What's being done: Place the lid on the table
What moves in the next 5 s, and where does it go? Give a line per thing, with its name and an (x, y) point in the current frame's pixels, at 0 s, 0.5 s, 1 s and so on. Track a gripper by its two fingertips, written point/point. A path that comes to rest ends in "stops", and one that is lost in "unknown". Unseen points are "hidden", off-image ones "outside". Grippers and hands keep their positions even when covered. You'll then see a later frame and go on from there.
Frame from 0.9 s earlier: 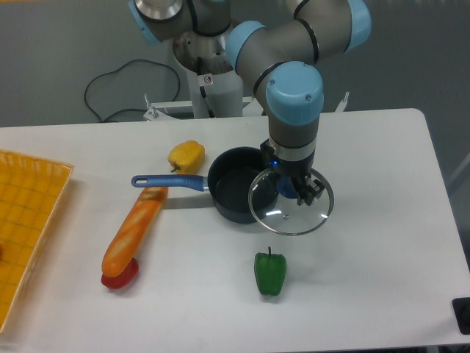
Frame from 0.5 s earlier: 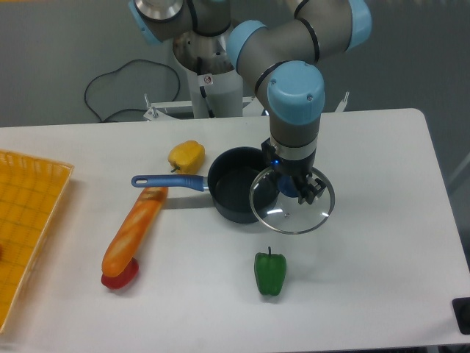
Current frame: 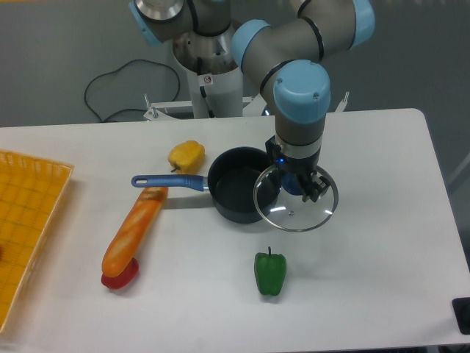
glass lid with blue knob: (296, 197) (299, 195) (313, 199) (324, 204) (331, 208) (334, 211) (333, 212) (332, 213) stops
gripper: (303, 196)/(287, 180) (304, 195)/(288, 179) (321, 194)/(305, 178) (334, 202)/(318, 187) (339, 208)/(324, 193) (343, 213)/(327, 198) (343, 213)/(327, 198) (341, 213)/(326, 199) stops

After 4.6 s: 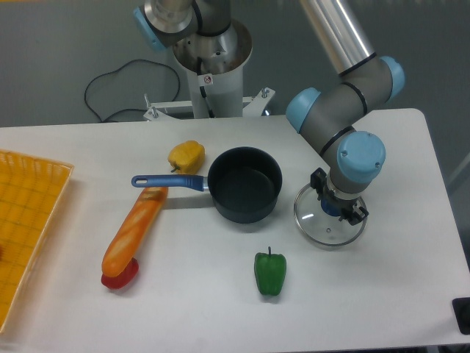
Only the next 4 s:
gripper: (340, 215)/(324, 200) (339, 216)/(323, 200) (339, 217)/(322, 201) (338, 218)/(321, 201) (337, 218)/(320, 201) (338, 220)/(319, 202) (338, 220)/(318, 202) (338, 221)/(318, 201) (346, 225)/(318, 199)

